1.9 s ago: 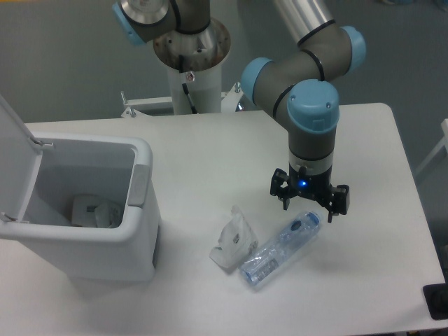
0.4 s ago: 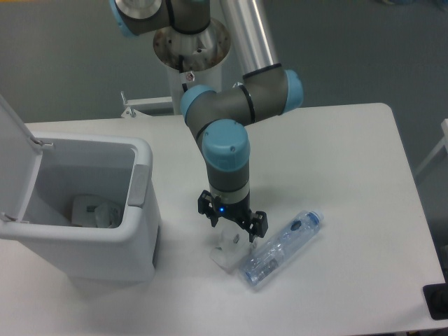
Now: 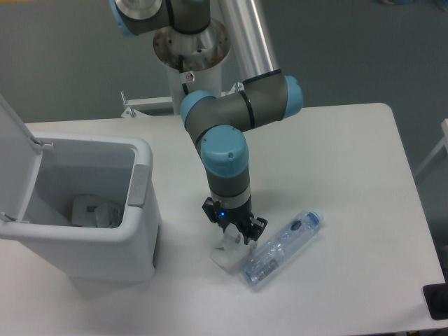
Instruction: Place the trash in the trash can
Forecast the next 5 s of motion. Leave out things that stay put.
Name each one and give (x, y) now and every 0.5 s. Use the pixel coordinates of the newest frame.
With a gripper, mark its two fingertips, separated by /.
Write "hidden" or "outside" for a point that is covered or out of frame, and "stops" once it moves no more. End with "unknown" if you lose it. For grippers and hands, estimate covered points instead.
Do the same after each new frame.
crumpled white plastic wrapper: (234, 242) (233, 242) (226, 242) (234, 238) (210, 223) (144, 204) (94, 191) (103, 206) (108, 213) stops
gripper: (240, 238)/(237, 236) (247, 238)/(247, 238) (244, 238)/(244, 238) (259, 238)/(259, 238) (234, 214)/(234, 214) (145, 186)/(145, 186) (121, 181)/(115, 177) (133, 186)/(96, 159) (150, 200)/(103, 166) (228, 262)/(175, 236) (304, 269)/(259, 251)

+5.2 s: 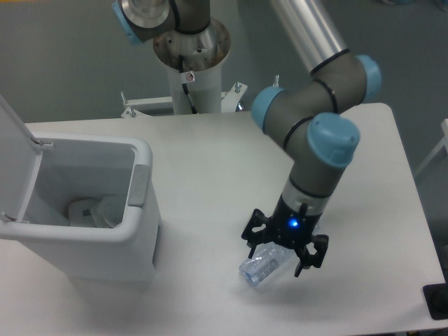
clear plastic bottle: (281, 249) (281, 249) (281, 249) (282, 249) (283, 249) (289, 249) (282, 258) (248, 261) (187, 231) (106, 187) (69, 184)
gripper: (297, 274)/(255, 257) (284, 275)/(246, 256) (269, 279)/(235, 257) (272, 285)/(239, 263) (264, 284)/(243, 269) (263, 284)/(250, 275) (282, 292)/(266, 284) (245, 297)/(225, 287) (196, 241)/(172, 223) (75, 168)/(50, 140) (62, 186)/(20, 130)

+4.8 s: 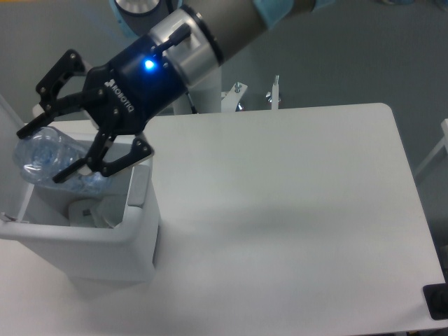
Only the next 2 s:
clear plastic bottle: (62, 162) (79, 212) (78, 217) stops
gripper: (47, 175)/(21, 144) (69, 186)/(29, 132) (170, 203)/(123, 156) (280, 225)/(228, 202) (333, 216)/(288, 200)

